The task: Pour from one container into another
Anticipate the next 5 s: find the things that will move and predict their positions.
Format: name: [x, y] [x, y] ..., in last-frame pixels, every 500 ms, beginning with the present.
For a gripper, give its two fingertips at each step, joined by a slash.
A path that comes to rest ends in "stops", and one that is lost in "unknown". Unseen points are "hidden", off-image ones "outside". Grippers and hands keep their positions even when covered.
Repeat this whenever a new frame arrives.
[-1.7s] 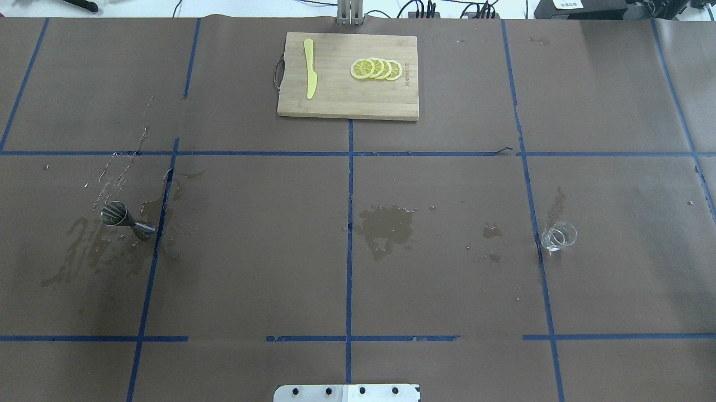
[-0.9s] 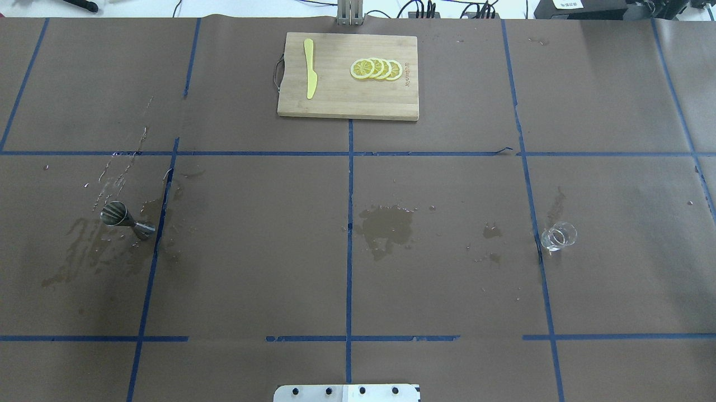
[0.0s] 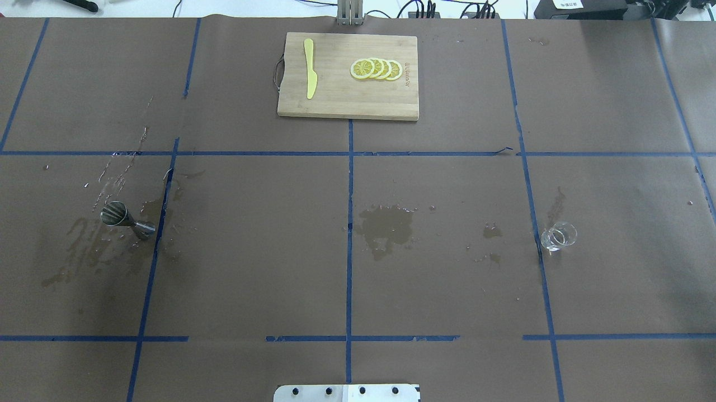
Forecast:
robot's left gripper: outside outside outside outside outside outside/[25, 143] [51, 150]/[85, 167] [83, 179]/[121, 192] [83, 196]/[124, 207] [98, 208]/[138, 218] [110, 211]/[146, 220]

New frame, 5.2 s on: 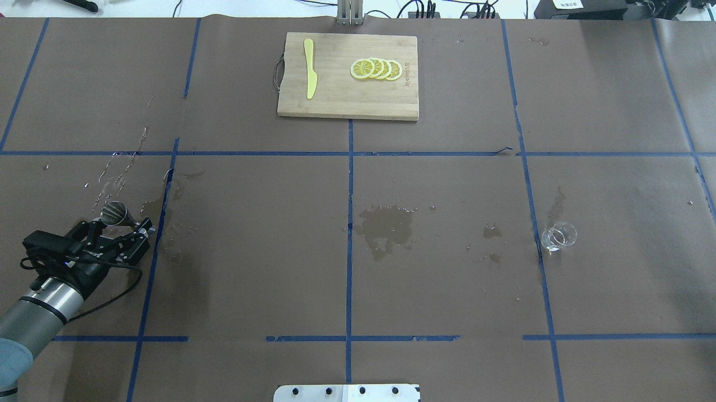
steel jigger: [126, 221] [126, 221] [126, 221] [126, 221] [126, 221] [127, 220] [124, 217] [121, 214] [142, 214] [170, 216] [217, 203]
robot's left gripper: [112, 212]/[146, 221] [113, 215]/[147, 224] [117, 216]/[147, 224] [124, 216]/[143, 221] [124, 216]/[143, 221] [128, 216]/[142, 220] [129, 215]/[138, 218] [125, 213]/[134, 216] [137, 217]/[145, 222] [171, 220]/[177, 229] [225, 203]/[227, 214]

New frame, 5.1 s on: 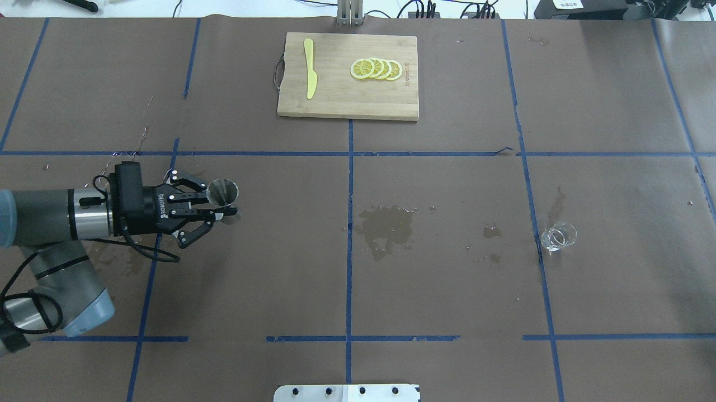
steel jigger: [225, 200] [285, 195] [344, 191] [361, 196] [364, 197] [362, 195] stops
robot's left gripper: [232, 201]/[234, 211] [300, 183]/[301, 193] [346, 194]/[347, 204] [363, 200]/[366, 210] [363, 200]/[365, 211] [362, 199]/[364, 209] [360, 197]/[363, 208] stops
robot's right gripper: outside outside outside outside outside [642, 118]/[686, 127] [582, 143]/[627, 152] [553, 177]/[599, 182] [548, 200]/[593, 203] [548, 213]/[593, 215] [545, 219]/[590, 220]

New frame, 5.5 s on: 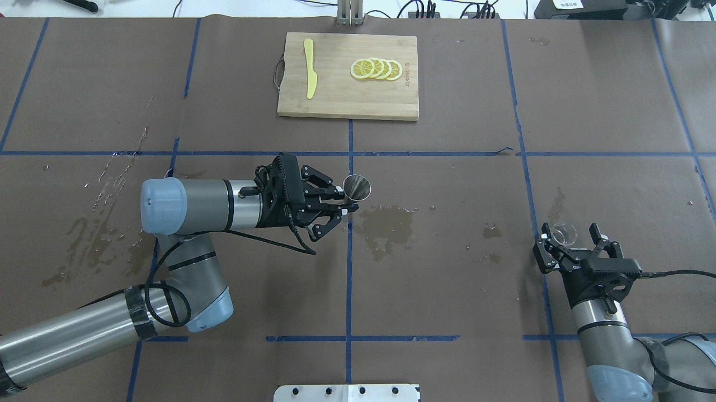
clear glass measuring cup: [558, 237] [558, 237] [558, 237] [558, 237] [558, 237] [557, 232] [552, 220] [548, 207] [521, 187] [472, 162] [432, 159]
robot's right gripper: [545, 224]/[589, 225] [539, 229]/[583, 229] [533, 229]/[573, 229] [537, 229]/[572, 229] [542, 228]/[565, 228] [540, 225]/[563, 225] [546, 214]/[571, 213] [538, 203]/[563, 201] [512, 180]/[536, 175] [454, 153]/[479, 147] [417, 150]/[444, 141]

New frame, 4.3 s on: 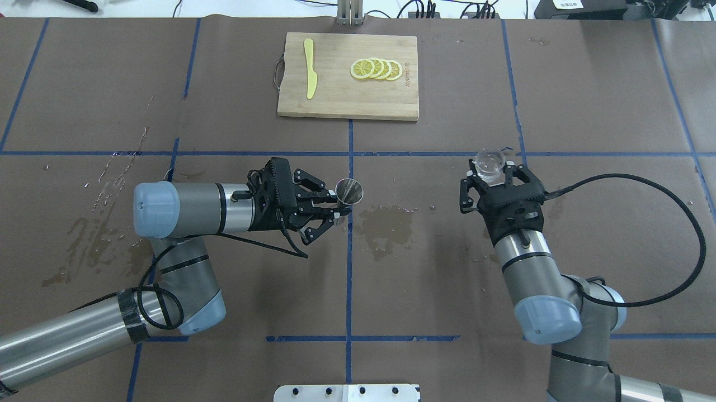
clear glass measuring cup: [488, 168] [441, 154] [412, 169] [398, 178] [390, 179] [383, 181] [376, 182] [373, 180] [371, 178] [370, 174] [371, 171]
robot's right gripper: [473, 162]/[498, 155] [426, 145]/[452, 136] [399, 164]/[426, 153] [385, 176]/[411, 164] [379, 179]/[403, 167] [375, 180]/[399, 167] [370, 181]/[391, 165] [371, 180]/[389, 162] [373, 177]/[387, 158] [376, 174]/[388, 154] [377, 171]/[387, 150]

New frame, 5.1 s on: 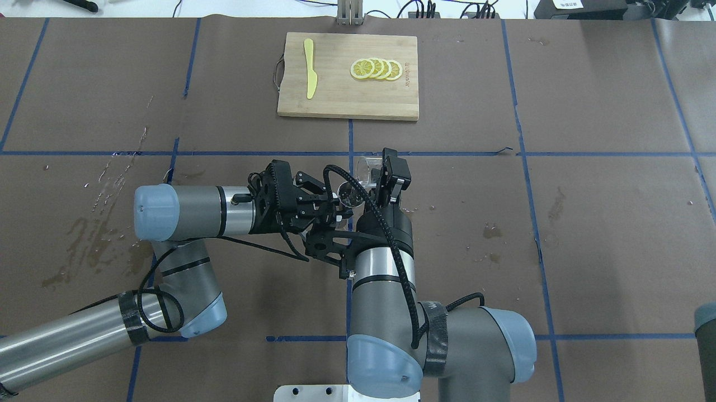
steel jigger: [350, 199] [350, 199] [350, 199] [347, 200] [345, 201] [343, 202] [334, 199] [306, 191] [256, 192] [192, 208] [134, 216]
clear glass measuring cup: [371, 171] [372, 169] [373, 166] [378, 163] [404, 141] [431, 118] [447, 113] [453, 114] stops
robot's left gripper: [350, 204]/[352, 214] [350, 204]/[352, 214] [350, 204]/[352, 214] [348, 205]/[351, 215] [347, 205]/[349, 216] [344, 206]/[346, 216] [339, 203]/[341, 213] [315, 193]/[317, 203] [265, 192]/[268, 202] [201, 210]/[203, 220] [145, 220]/[147, 230]
robot's right gripper: [377, 171]/[387, 150] [377, 170]/[386, 149] [376, 167]/[386, 146] [369, 162]/[385, 142] [390, 138]/[410, 119] [422, 117]/[446, 100] [437, 113]/[462, 100] [440, 112]/[467, 101] stops

